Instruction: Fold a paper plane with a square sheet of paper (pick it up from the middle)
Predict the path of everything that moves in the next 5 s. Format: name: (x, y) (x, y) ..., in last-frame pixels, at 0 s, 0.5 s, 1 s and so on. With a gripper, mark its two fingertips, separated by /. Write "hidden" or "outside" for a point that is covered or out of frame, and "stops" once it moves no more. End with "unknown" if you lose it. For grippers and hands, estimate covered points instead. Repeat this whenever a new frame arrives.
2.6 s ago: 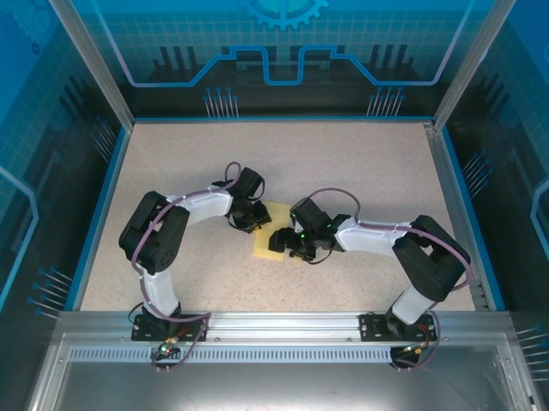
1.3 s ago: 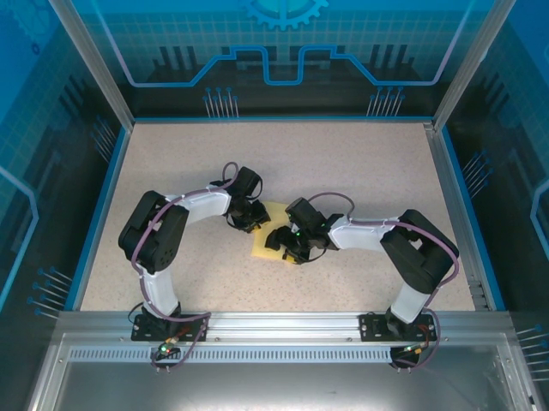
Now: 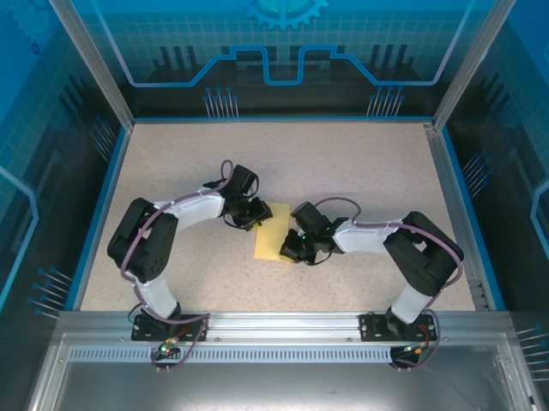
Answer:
robot's left gripper: (260, 224)/(268, 219) (273, 219)/(280, 215) (271, 226)/(277, 223) (270, 228)/(276, 225) (271, 226)/(276, 224) (268, 222)/(271, 220) stops
robot's right gripper: (283, 256)/(283, 256) (302, 252)/(302, 252) (299, 249)/(302, 251) (300, 248)/(303, 250) (300, 248)/(301, 248) (291, 240)/(291, 240) (278, 235)/(278, 235) (276, 234)/(276, 234) stops

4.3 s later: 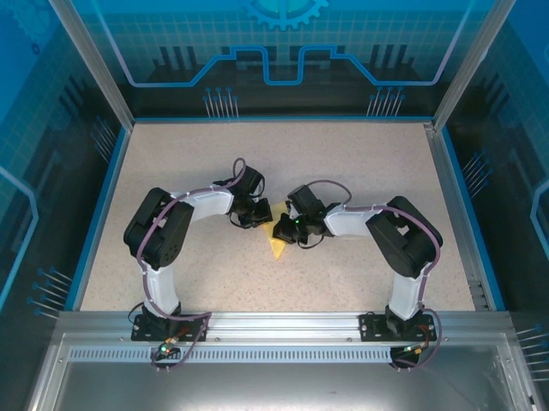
robot's left gripper: (267, 223)/(269, 222) (267, 223)/(269, 222) (267, 223)/(269, 222) (267, 223)/(269, 222) (267, 223)/(269, 222) (255, 215)/(257, 213) (249, 221)/(251, 219) (253, 222)/(254, 221) (265, 229)/(265, 229) stops

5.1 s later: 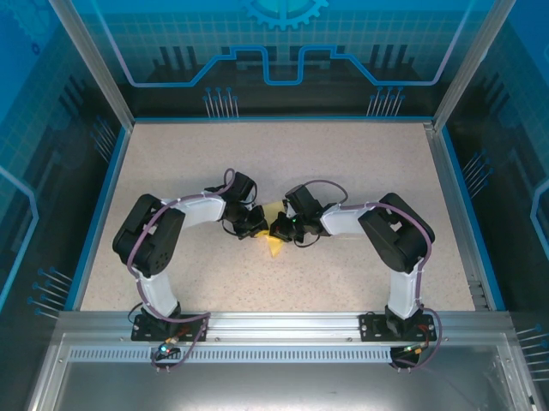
robot's right gripper: (271, 235)/(271, 235) (271, 235)/(271, 235) (273, 239)/(273, 239) (273, 253)/(273, 253) (274, 255)/(274, 255) (274, 255)/(274, 255) (273, 253)/(273, 253) (275, 249)/(275, 249) stops

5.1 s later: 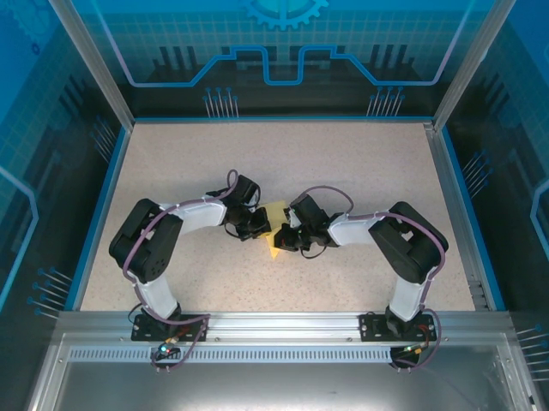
robot's right gripper: (275, 245)/(275, 245) (275, 245)/(275, 245) (275, 244)/(275, 244) (276, 243)/(276, 243) (277, 243)/(277, 243) (279, 240)/(279, 240) (282, 239)/(282, 239) (285, 231)/(285, 231) (291, 222)/(291, 222) (280, 234)/(280, 234) (283, 236)/(283, 236)

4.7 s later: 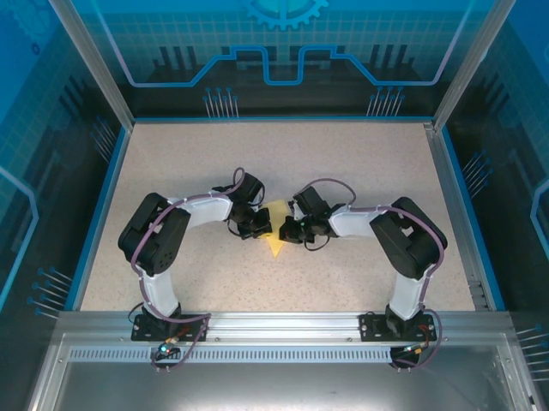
yellow paper sheet: (275, 224) (273, 224) (273, 224) (274, 223) (281, 223) (287, 223) stops
robot's left gripper: (268, 234)/(268, 234) (268, 234)/(268, 234) (267, 234)/(268, 234) (267, 234)/(268, 233) (269, 228)/(275, 225) (278, 246)/(283, 245) (278, 245)/(279, 245) (277, 243)/(277, 243) stops
robot's right gripper: (281, 238)/(281, 238) (285, 234)/(285, 234) (287, 228)/(287, 228) (280, 203)/(280, 203) (281, 211)/(281, 211) (306, 219)/(306, 219) (302, 227)/(302, 227) (285, 237)/(285, 237) stops

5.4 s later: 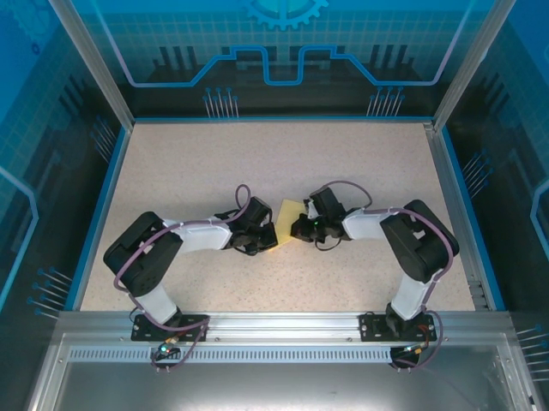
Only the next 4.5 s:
robot's left gripper: (273, 244)/(274, 244) (273, 244)/(274, 244) (273, 244)/(274, 243) (281, 241)/(282, 241) (278, 244)/(279, 244) (271, 243)/(272, 243) (276, 243)/(277, 243) (273, 244)/(274, 244) (269, 247)/(270, 247) (260, 255)/(261, 255)
robot's right gripper: (292, 234)/(292, 234) (305, 220)/(305, 220) (289, 238)/(289, 238) stops

